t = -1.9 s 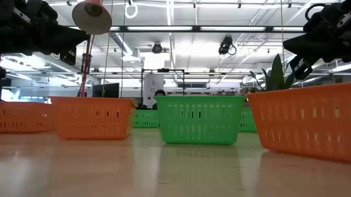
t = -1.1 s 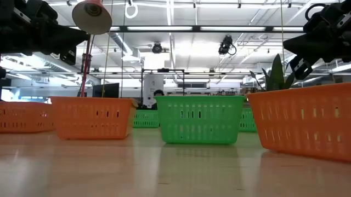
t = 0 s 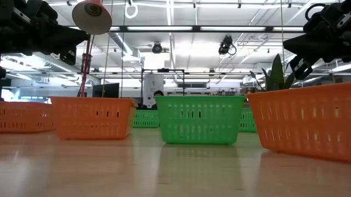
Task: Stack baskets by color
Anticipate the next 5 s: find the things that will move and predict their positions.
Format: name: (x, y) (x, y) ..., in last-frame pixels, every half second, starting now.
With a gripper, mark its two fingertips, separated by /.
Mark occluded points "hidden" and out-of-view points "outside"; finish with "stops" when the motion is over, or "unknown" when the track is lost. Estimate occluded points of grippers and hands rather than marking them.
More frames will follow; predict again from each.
robot's left gripper: (87, 37)/(85, 35) (87, 37)/(85, 35) (87, 37)/(85, 35) (87, 36)/(86, 35) (87, 36)/(86, 35) (87, 36)/(85, 35) (80, 31)/(78, 30) (81, 33)/(79, 31) (81, 31)/(79, 29) (82, 28)/(80, 26) (87, 32)/(86, 31)
robot's right gripper: (283, 45)/(282, 46) (283, 45)/(282, 46) (283, 45)/(282, 46) (283, 45)/(282, 46) (277, 13)/(276, 14) outside (265, 3)/(265, 3) (238, 8)/(238, 8) (281, 69)/(275, 73) (287, 86)/(289, 89) (285, 111)/(295, 111)

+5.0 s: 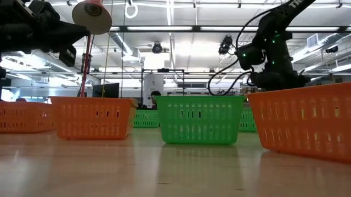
yellow plastic basket: hidden hidden hidden (231, 65) (213, 91) (196, 117) (193, 119) (193, 119) (193, 119) (182, 119) (178, 119)
green plastic basket: (146, 119) (146, 119) (146, 119) (146, 119) (146, 119) (146, 119) (146, 119) (146, 119) (146, 119) (139, 119) (136, 119)
robot's left gripper: (87, 32)/(86, 31) (88, 32)/(86, 30) (88, 32)/(86, 30) (87, 27)/(86, 25) (86, 18)/(84, 16) (87, 19)/(86, 18) (87, 19)/(87, 18) (90, 22)/(89, 21) (90, 23)/(90, 22) stops
robot's right gripper: (285, 111)/(295, 111) (293, 121)/(297, 120) (283, 83)/(284, 83) (195, 43)/(195, 43) (189, 90)/(189, 90) (195, 107)/(195, 107) (197, 113)/(194, 112) (168, 91)/(173, 95) (170, 116)/(175, 117) (179, 111)/(179, 111) (192, 118)/(192, 118)

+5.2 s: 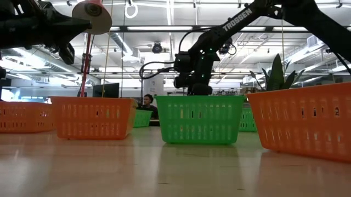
robot's left gripper: (91, 25)/(90, 24) (91, 25)/(90, 24) (91, 27)/(91, 26) (91, 27)/(91, 27) (91, 27)/(91, 27) (95, 33)/(94, 33) (95, 36)/(95, 35) (94, 61)/(94, 61) (110, 72)/(110, 72) (120, 69)/(121, 69) (114, 72)/(114, 72)
robot's right gripper: (191, 117)/(191, 117) (190, 98)/(189, 99) (190, 111)/(189, 110) (179, 108)/(179, 108) (177, 104)/(177, 104) (197, 91)/(200, 92) (202, 125)/(206, 125) (195, 119)/(199, 120) (198, 87)/(202, 89) (258, 59)/(257, 66) (341, 72)/(343, 88)

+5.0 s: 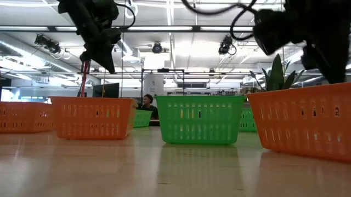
orange plastic basket: (313, 121) (312, 121) (276, 49) (218, 69) (210, 106) (208, 119) stops
robot's left gripper: (114, 72)/(114, 72) (114, 72)/(114, 72) (111, 73)/(112, 73) (113, 73)/(113, 73) (113, 73)/(113, 73) (115, 72)/(116, 71) (112, 73)/(112, 73) (112, 91)/(115, 90) (111, 94)/(118, 92) (109, 108)/(120, 108) (135, 97)/(143, 95)
robot's right gripper: (341, 72)/(343, 88) (350, 134)/outside (278, 37)/(279, 37) (220, 83)/(220, 83) (219, 109)/(219, 109) (216, 118)/(219, 119) (210, 92)/(217, 93) (199, 62)/(204, 63) (197, 61)/(201, 61) (204, 63)/(207, 64) (209, 61)/(211, 62)

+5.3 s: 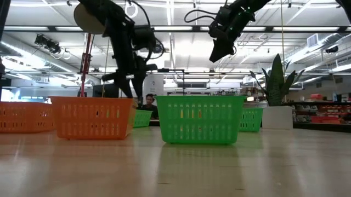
green plastic basket: (136, 119) (137, 119) (140, 116) (145, 116) (146, 119) stops
robot's left gripper: (132, 101)/(140, 100) (135, 115)/(143, 114) (153, 109)/(154, 109) (157, 105)/(160, 104) (160, 101)/(167, 97) (169, 71)/(173, 68) (153, 78)/(158, 75) (138, 83)/(142, 81) (122, 82)/(125, 79) (108, 47)/(108, 39) (85, 27)/(85, 16)
robot's right gripper: (209, 60)/(211, 62) (209, 59)/(211, 61) (210, 56)/(212, 58) (211, 56)/(212, 58) (212, 57)/(214, 59) (215, 71)/(216, 74) (218, 82)/(219, 86) (224, 71)/(224, 74) (236, 44)/(236, 48) (284, 39)/(278, 51) (233, 39)/(217, 63)

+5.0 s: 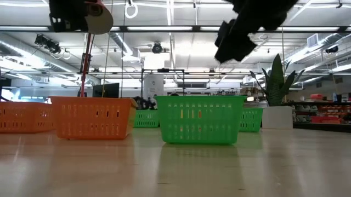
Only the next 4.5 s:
green plastic basket: (200, 119) (200, 112) (190, 94) (185, 96) (182, 99) (176, 104) (161, 81) (148, 83) (149, 98) (148, 105)
robot's left gripper: (85, 27)/(85, 16) (80, 28)/(80, 17) (124, 17)/(123, 7) (171, 49)/(168, 39) (175, 81)/(173, 77) (172, 85)/(172, 85) (152, 66)/(152, 66) (141, 71)/(141, 71) (144, 94)/(143, 94) (140, 96)/(139, 98)
robot's right gripper: (233, 39)/(217, 63) (231, 110)/(224, 112) (206, 72)/(206, 73) (195, 83)/(195, 83) (193, 82)/(193, 82) (189, 80)/(189, 81) (172, 22)/(174, 29) (206, 7)/(209, 12) (208, 7)/(211, 13) (208, 9)/(212, 14)

